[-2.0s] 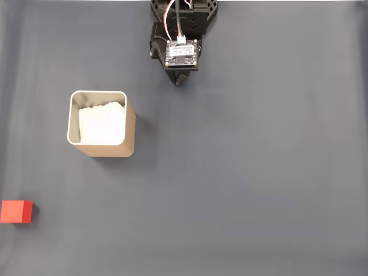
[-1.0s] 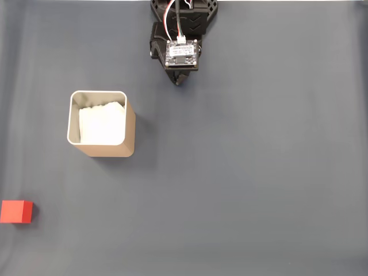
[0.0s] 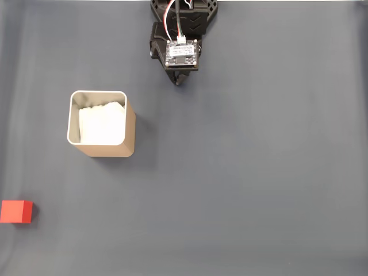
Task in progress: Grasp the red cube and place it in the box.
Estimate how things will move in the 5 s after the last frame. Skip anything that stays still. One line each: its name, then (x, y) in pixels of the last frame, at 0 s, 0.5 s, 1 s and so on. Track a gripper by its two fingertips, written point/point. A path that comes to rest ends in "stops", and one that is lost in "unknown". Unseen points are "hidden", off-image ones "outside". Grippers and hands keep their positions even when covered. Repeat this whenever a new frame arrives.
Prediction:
black robot gripper: (176, 84)/(179, 85) (177, 91)/(181, 93) (167, 105)/(171, 106) (146, 119)/(151, 120) (86, 133)/(90, 135) (35, 147)/(37, 151) (19, 164)/(24, 173) (11, 173)/(28, 196) (16, 182)/(40, 211) (17, 189)/(48, 224) (6, 193)/(36, 228)

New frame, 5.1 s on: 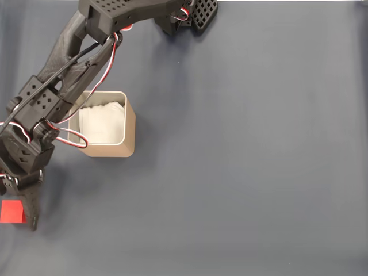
red cube: (16, 212) (16, 211) (12, 208) (6, 205) (3, 203) (3, 201) (3, 199) (18, 192) (23, 179) (22, 163) (50, 136)
black robot gripper: (4, 194)/(33, 229) (1, 194)/(28, 231) (0, 192)/(19, 228) (0, 192)/(14, 224) (0, 192)/(12, 220) (1, 190)/(15, 215) (2, 189)/(18, 211) (18, 182)/(36, 203) (24, 167)/(42, 193) (22, 152)/(44, 179) (48, 124)/(70, 151)

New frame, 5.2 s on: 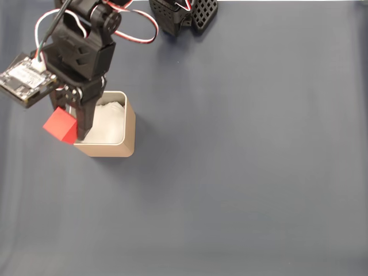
red cube: (61, 125) (71, 113) (80, 103) (86, 103) (92, 105) (87, 107) (112, 128) stops
black robot gripper: (58, 113)/(81, 139) (68, 101)/(90, 127) (78, 91)/(98, 117) (83, 92)/(104, 118) (89, 94)/(110, 120) (84, 96)/(105, 122) (82, 105)/(113, 129) (81, 106)/(115, 132) (78, 106)/(95, 119) (109, 110)/(113, 112) (153, 114)/(157, 114)

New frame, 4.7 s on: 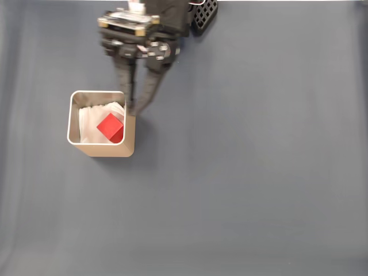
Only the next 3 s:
black robot gripper: (130, 113)/(134, 114) (162, 114)/(167, 114) (171, 111)/(175, 111) (174, 99)/(177, 99) (176, 87)/(179, 87) (178, 84)/(181, 85) (180, 84)/(183, 85)

